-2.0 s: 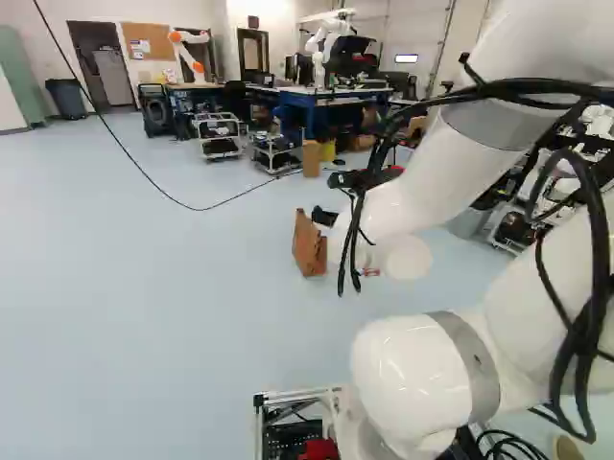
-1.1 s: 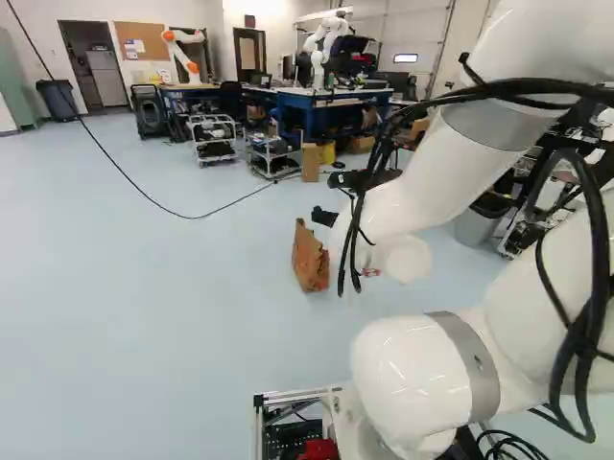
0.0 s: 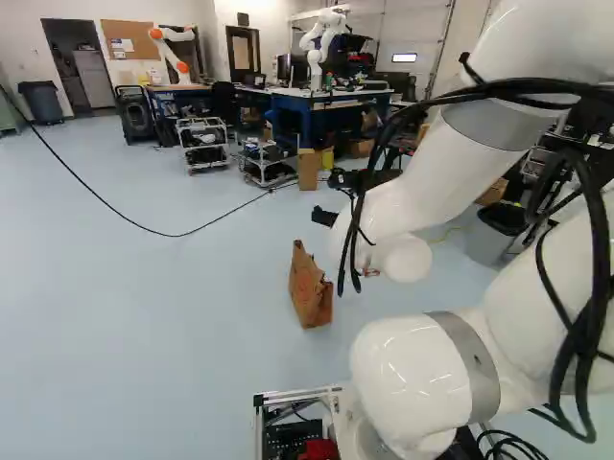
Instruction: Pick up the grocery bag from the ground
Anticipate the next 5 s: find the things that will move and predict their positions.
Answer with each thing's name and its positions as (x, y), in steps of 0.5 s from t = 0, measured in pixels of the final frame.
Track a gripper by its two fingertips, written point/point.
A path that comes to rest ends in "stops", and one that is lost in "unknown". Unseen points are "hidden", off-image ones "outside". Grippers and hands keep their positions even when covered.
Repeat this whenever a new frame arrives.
brown paper grocery bag: (310, 287) (312, 303) (314, 321) (315, 327) stops
robot's right gripper: (316, 210)/(358, 208) (316, 210)/(358, 208) (316, 210)/(358, 208) (316, 208)/(357, 206) (313, 204)/(353, 202) (309, 203)/(346, 201) (303, 204)/(338, 202) (295, 219)/(329, 215) (293, 242)/(327, 237) (296, 261)/(330, 256) (298, 268)/(331, 263)

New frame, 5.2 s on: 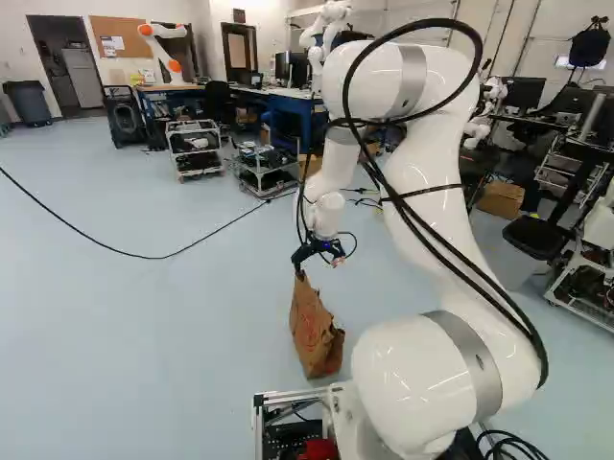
robot's right gripper: (298, 271)/(331, 266) (298, 278)/(330, 273) (298, 284)/(329, 279) (298, 291)/(328, 285) (299, 300)/(325, 286) (299, 306)/(324, 291) (299, 312)/(323, 297) (299, 317)/(323, 302) (299, 322)/(322, 307) (303, 321)/(317, 312) (310, 317)/(311, 317)

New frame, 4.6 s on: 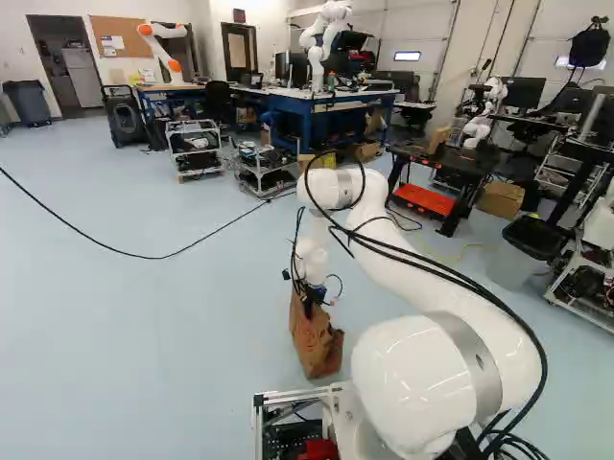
brown paper grocery bag: (315, 331) (315, 331) (315, 325) (315, 320) (316, 315) (316, 310) (316, 304) (317, 299) (318, 293) (318, 290) (319, 288)
robot's right gripper: (305, 320)/(316, 313) (310, 317)/(311, 317) (310, 314)/(311, 313) (311, 309)/(312, 308) (311, 303)/(312, 303) (312, 298)/(313, 297) (312, 292)/(313, 291) (313, 286)/(313, 285) (313, 280)/(314, 279) stops

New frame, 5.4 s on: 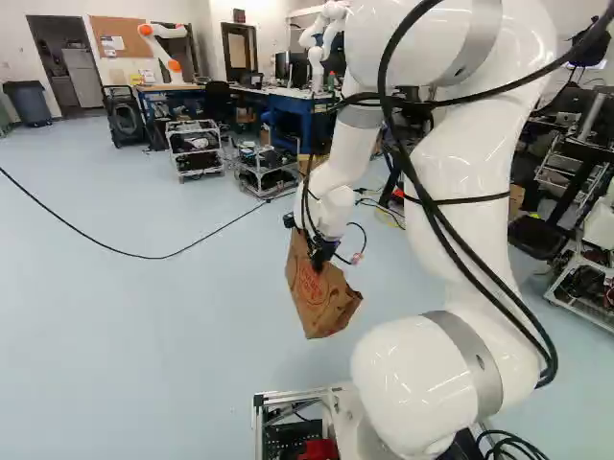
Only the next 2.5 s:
brown paper grocery bag: (319, 286) (320, 285) (320, 279) (321, 266) (324, 249) (327, 231)
robot's right gripper: (315, 273)/(317, 272) (316, 271)/(317, 271) (317, 266)/(318, 266) (318, 256)/(319, 255) (322, 240)/(323, 240) (327, 224)/(328, 223)

